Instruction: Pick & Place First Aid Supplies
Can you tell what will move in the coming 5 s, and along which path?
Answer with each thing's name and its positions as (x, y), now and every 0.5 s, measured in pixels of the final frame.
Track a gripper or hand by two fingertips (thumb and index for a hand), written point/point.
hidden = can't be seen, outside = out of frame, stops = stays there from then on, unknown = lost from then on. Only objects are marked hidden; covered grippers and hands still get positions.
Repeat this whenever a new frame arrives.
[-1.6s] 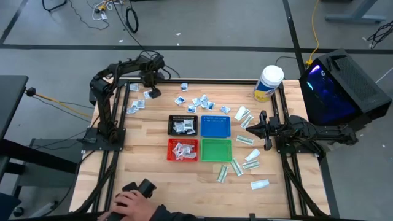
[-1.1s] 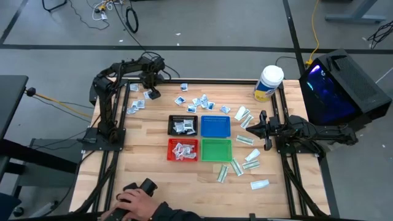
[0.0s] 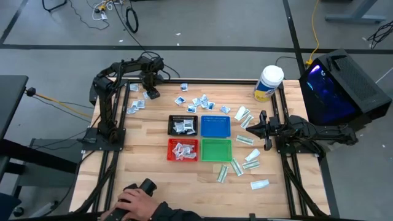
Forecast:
small blue and white packet: (147, 95) (147, 95) (147, 94) (150, 94) (159, 98) (171, 110) (181, 121) (182, 125) stops
human hand: (122, 220)/(114, 206) (120, 220)/(111, 210) (118, 220)/(107, 214) (119, 220)/(110, 214) outside outside outside outside outside outside outside
robot's left gripper: (150, 93)/(152, 98) (149, 93)/(152, 97) (149, 92)/(152, 97) (153, 88)/(156, 93) (163, 92)/(165, 98) (173, 102)/(174, 109) (179, 114)/(180, 121) (188, 117)/(188, 124) (188, 117)/(189, 124) (181, 121)/(182, 127) (182, 119)/(183, 126)

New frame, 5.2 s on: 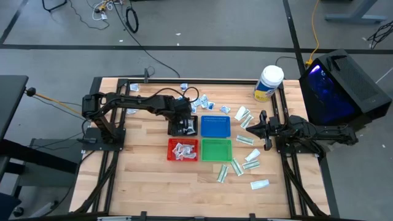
human hand: outside outside outside outside outside outside outside (116, 219)/(107, 213) (111, 220)/(116, 215) stops
robot's left gripper: (182, 118)/(183, 127) (179, 116)/(180, 128) (163, 107)/(167, 118) (149, 99)/(153, 109) (145, 97)/(149, 107) (144, 94)/(146, 107) (139, 91)/(143, 103) (140, 96)/(142, 107) (141, 98)/(141, 110) stops

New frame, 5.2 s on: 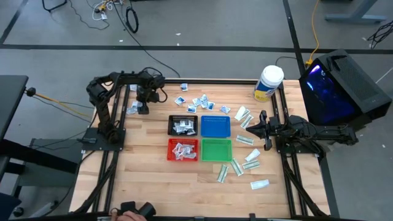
small blue and white packet: (141, 104) (140, 104) (140, 104) (140, 103) (147, 101) (157, 98) hidden hidden hidden (182, 123) (184, 124)
robot's left gripper: (141, 101)/(141, 111) (141, 103)/(141, 110) (142, 103)/(142, 110) (142, 101)/(142, 108) (146, 94)/(147, 101) (164, 92)/(164, 100) (176, 101)/(175, 110) (182, 112)/(181, 121) (182, 116)/(182, 124) (181, 119)/(182, 127) (181, 119)/(181, 128)

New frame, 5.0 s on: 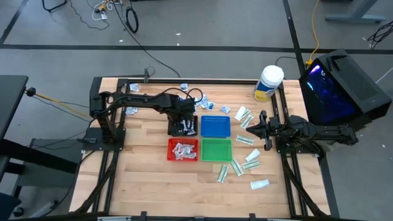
robot's left gripper: (181, 119)/(181, 128) (177, 118)/(177, 126) (177, 117)/(177, 126) (177, 116)/(177, 127) (175, 107)/(176, 119) (155, 99)/(162, 108) (142, 100)/(152, 106) (134, 105)/(144, 110) (131, 101)/(142, 106) stops

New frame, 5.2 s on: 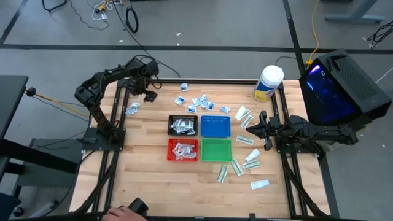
human hand: (103, 219)/(109, 211) (110, 219)/(120, 213) outside outside outside outside outside outside outside outside outside
robot's left gripper: (136, 97)/(145, 102) (144, 92)/(150, 100) (150, 95)/(151, 105) (148, 94)/(152, 104) (133, 99)/(142, 107) (139, 108)/(150, 113) (138, 103)/(149, 106) (129, 105)/(140, 108) (129, 106)/(140, 109) (131, 106)/(141, 109) (133, 106)/(140, 109)

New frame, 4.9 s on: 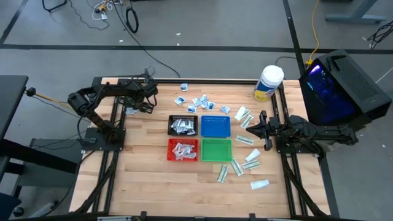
robot's left gripper: (133, 106)/(140, 109) (135, 107)/(139, 108) (137, 108)/(139, 108) (137, 108)/(138, 108) (138, 108)/(138, 108) (139, 111)/(139, 111) (143, 107)/(144, 108) (158, 99)/(158, 100) (170, 105)/(170, 105) (177, 116)/(178, 116) (183, 123)/(183, 123)

